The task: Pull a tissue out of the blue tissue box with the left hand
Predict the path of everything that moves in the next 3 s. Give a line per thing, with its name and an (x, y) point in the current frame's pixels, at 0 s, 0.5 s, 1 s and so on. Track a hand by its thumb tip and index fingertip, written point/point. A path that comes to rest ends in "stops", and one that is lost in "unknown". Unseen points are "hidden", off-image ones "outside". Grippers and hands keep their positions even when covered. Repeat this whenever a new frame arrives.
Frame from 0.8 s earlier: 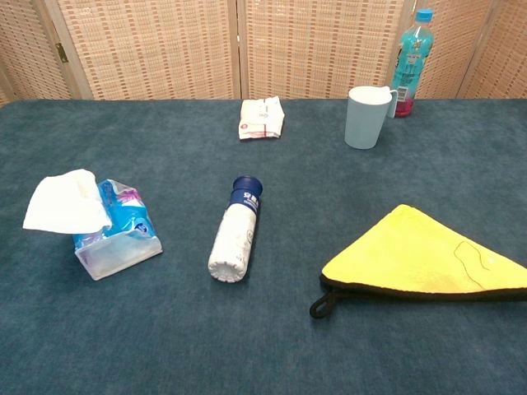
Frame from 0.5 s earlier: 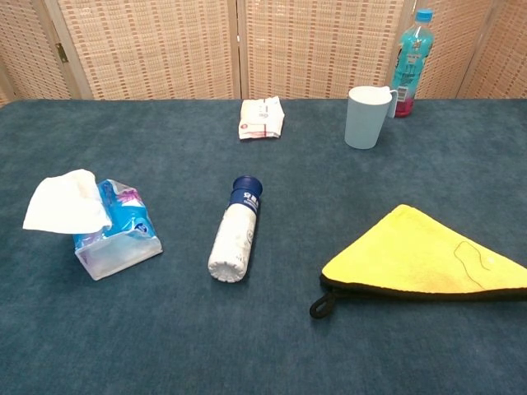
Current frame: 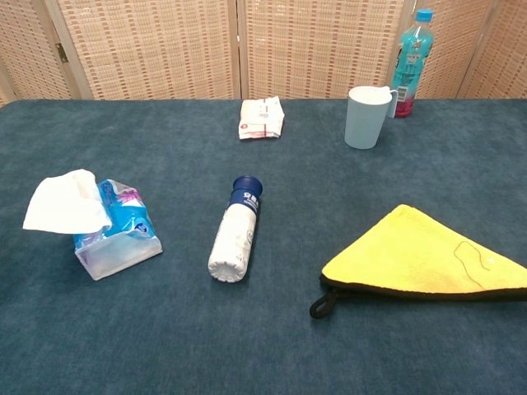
white tissue: (69, 203) (69, 203) (73, 202) (77, 201) (68, 146) (56, 118) (41, 180)
left robot hand: outside (23, 257)/(69, 156) (38, 229)/(66, 178) (54, 202)/(63, 200) (24, 111)/(32, 107) (1, 39)/(7, 33) outside

